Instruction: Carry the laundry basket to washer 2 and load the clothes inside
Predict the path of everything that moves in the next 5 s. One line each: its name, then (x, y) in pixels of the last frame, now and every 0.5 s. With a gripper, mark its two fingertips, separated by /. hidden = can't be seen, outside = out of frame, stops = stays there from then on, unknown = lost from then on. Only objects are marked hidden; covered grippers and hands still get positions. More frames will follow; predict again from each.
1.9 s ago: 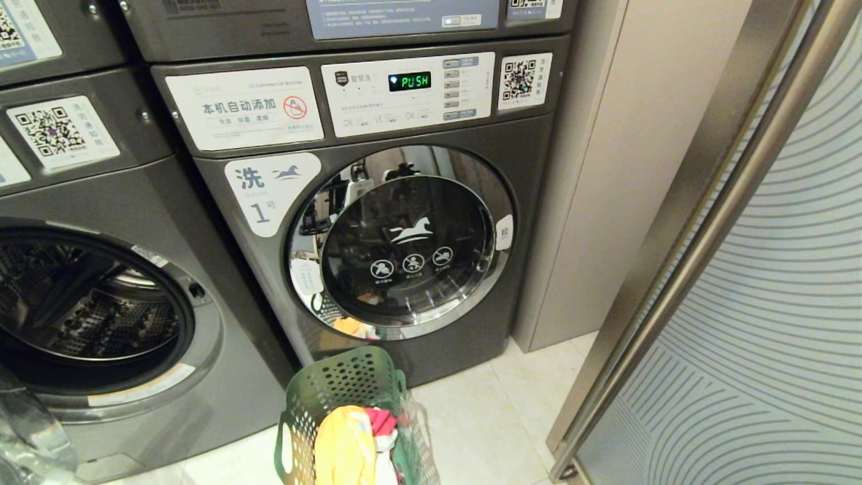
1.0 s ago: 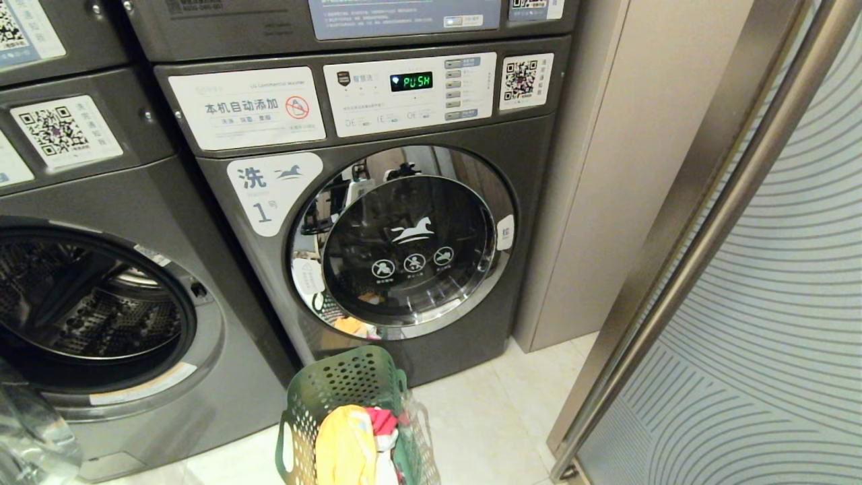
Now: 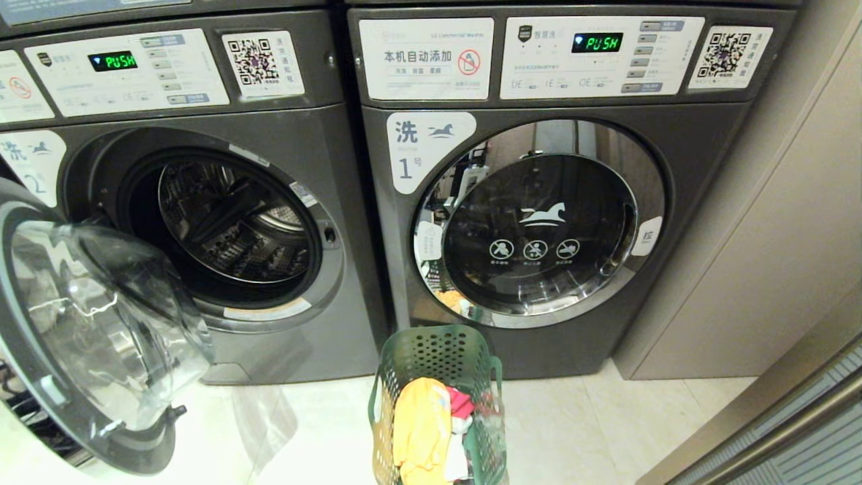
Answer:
round glass washer door: (89, 337) (90, 337) (107, 335) (156, 330) (205, 330) (233, 330) (278, 328) (328, 325) (343, 324) (359, 323) (361, 323)
green perforated laundry basket: (436, 411) (438, 411) (456, 411) (502, 411) (539, 411) (553, 410) (583, 410) (616, 409) (626, 409) (635, 408) (637, 408)
yellow garment: (422, 431) (423, 431) (436, 431) (472, 431) (504, 431) (518, 430) (545, 430) (577, 430) (586, 429) (595, 429) (597, 428)
white garment: (455, 450) (456, 450) (470, 450) (507, 450) (537, 449) (550, 447) (576, 447) (607, 447) (616, 446) (625, 445) (626, 445)
red garment: (458, 404) (459, 404) (472, 404) (505, 406) (532, 405) (544, 404) (566, 404) (594, 404) (603, 403) (611, 402) (613, 401)
robot's right gripper: outside outside outside outside outside outside outside outside outside outside (810, 203)/(812, 202)

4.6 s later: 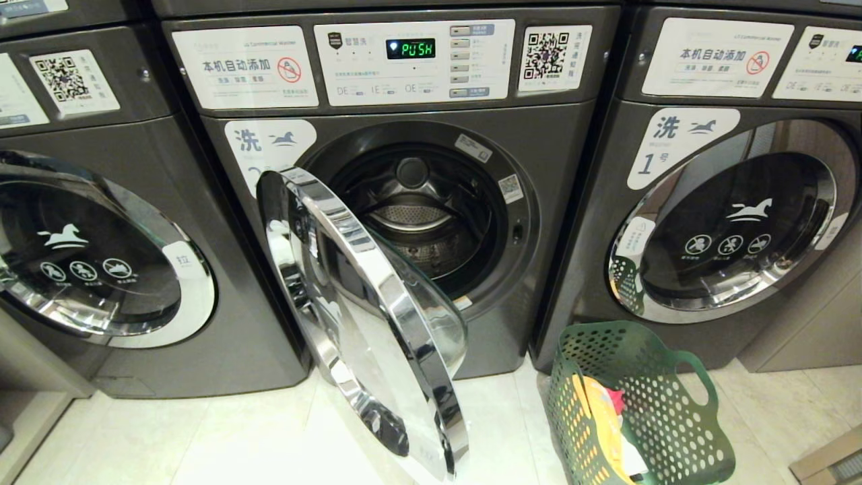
round glass washer door: (362, 323) (361, 323) (360, 323) (353, 325) (266, 346) (189, 366) (230, 359) (270, 349) (311, 337) (311, 337) (279, 347)
robot's left gripper: outside outside outside outside outside outside outside outside (101, 281)/(101, 284) (263, 185)/(264, 186) (280, 195)/(282, 196)
robot's right gripper: outside (716, 212)/(717, 210) (470, 272)/(472, 270) (384, 304)/(385, 301) (185, 338)/(188, 334) (289, 346)/(292, 342) (369, 365)/(371, 361) (406, 357)/(409, 353) (392, 391)/(395, 387) (341, 382)/(343, 379) (316, 385)/(319, 381)

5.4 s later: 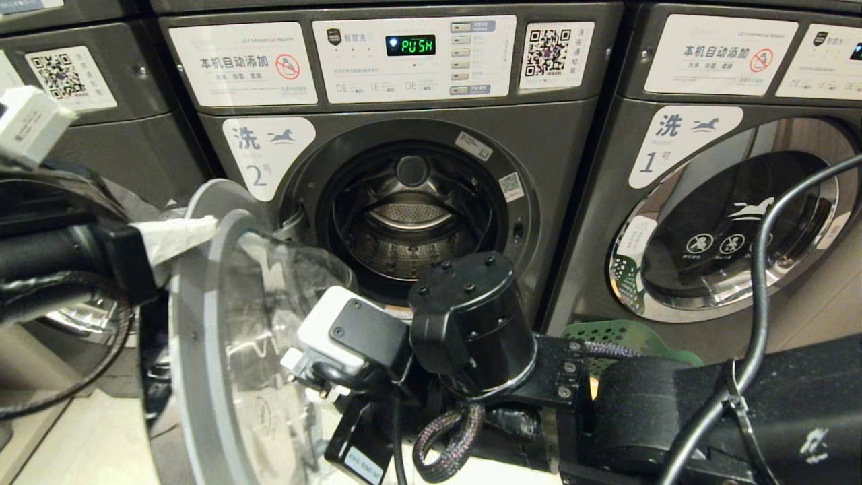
round glass washer door: (255, 353) (193, 350) (132, 346) (132, 339) (132, 331) (132, 323) (131, 316) stops
robot's left gripper: (221, 244)/(224, 245) (77, 312)/(81, 313) outside/(1, 281) (18, 396)/(21, 396) outside outside outside outside outside stops
robot's right gripper: (311, 385)/(313, 382) (300, 396)/(303, 392) (378, 269)/(381, 266) (684, 188)/(687, 187) outside outside outside outside outside outside outside

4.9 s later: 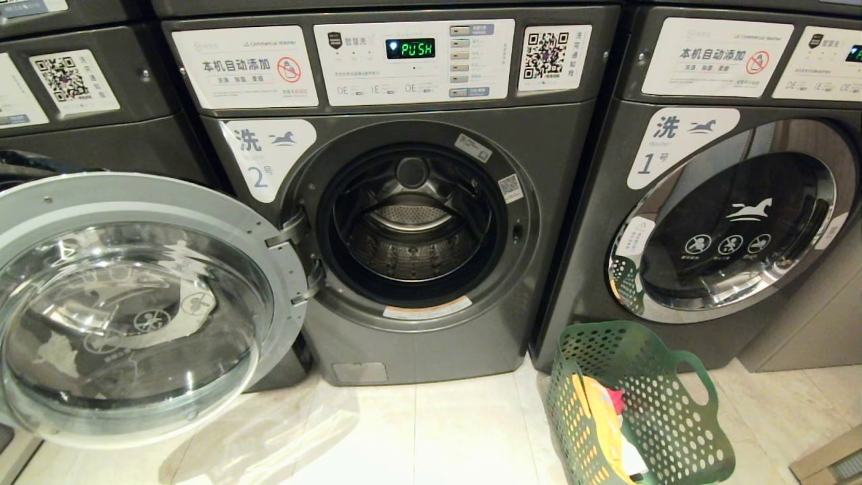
round glass washer door: (131, 310) (98, 348) (81, 372) (66, 376) (49, 374) (31, 376) (15, 379) (8, 382) stops
green perforated laundry basket: (637, 408) (647, 432) (653, 446) (658, 440) (665, 428) (674, 416) (683, 407) (688, 402) stops
yellow garment: (597, 428) (605, 451) (609, 463) (612, 457) (616, 444) (622, 429) (629, 416) (633, 410) stops
white garment: (626, 445) (634, 468) (639, 480) (642, 476) (646, 464) (652, 451) (656, 440) stops
red garment: (613, 401) (622, 426) (628, 440) (630, 432) (634, 415) (639, 396) (644, 379) (647, 372) stops

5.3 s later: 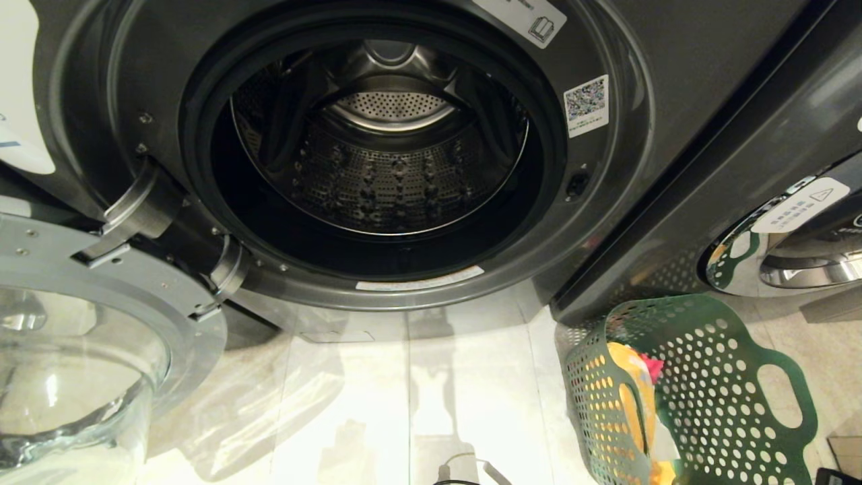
robot's right gripper: outside (767, 475)/(785, 482) (706, 471)/(753, 474) (693, 468)/(744, 462) (674, 432)/(723, 425) (651, 427)/(692, 418) (632, 421)/(670, 408) (620, 426)/(657, 413) (618, 443)/(655, 430) (614, 443)/(651, 431) (632, 416)/(671, 403)

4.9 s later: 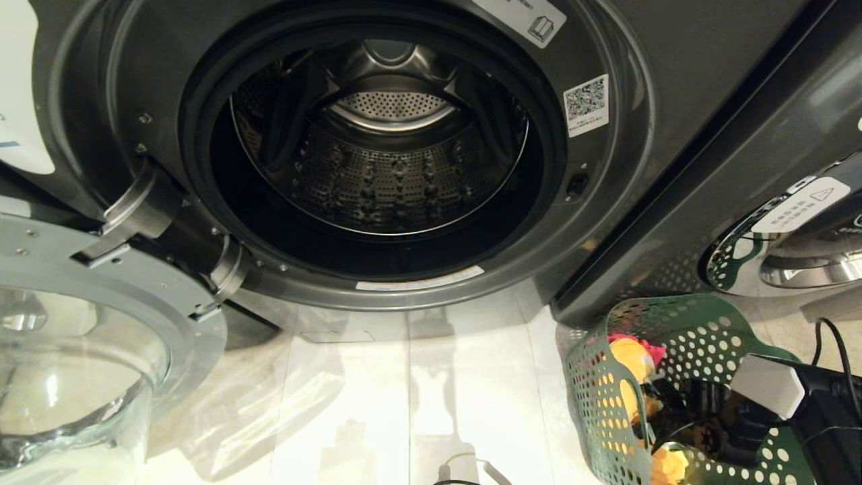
yellow garment: (637, 407) (641, 407) (640, 409) (640, 410) (641, 408) (645, 406) (658, 401) (674, 394) (697, 364) (760, 325) (801, 283)
white garment: hidden hidden hidden hidden hidden hidden hidden hidden (663, 400) (682, 387) (663, 333)
red garment: (644, 360) (645, 357) (645, 358) (645, 358) (645, 358) (645, 360) (644, 368) (643, 385) (643, 400) stops
robot's right gripper: (627, 422)/(666, 410) (638, 418)/(678, 405) (631, 444)/(670, 430) (636, 448)/(657, 440) (645, 445)/(649, 443) (650, 435)/(655, 433) (670, 421)/(675, 419) (693, 410)/(699, 407) (732, 373)/(740, 369) (861, 322)/outside outside

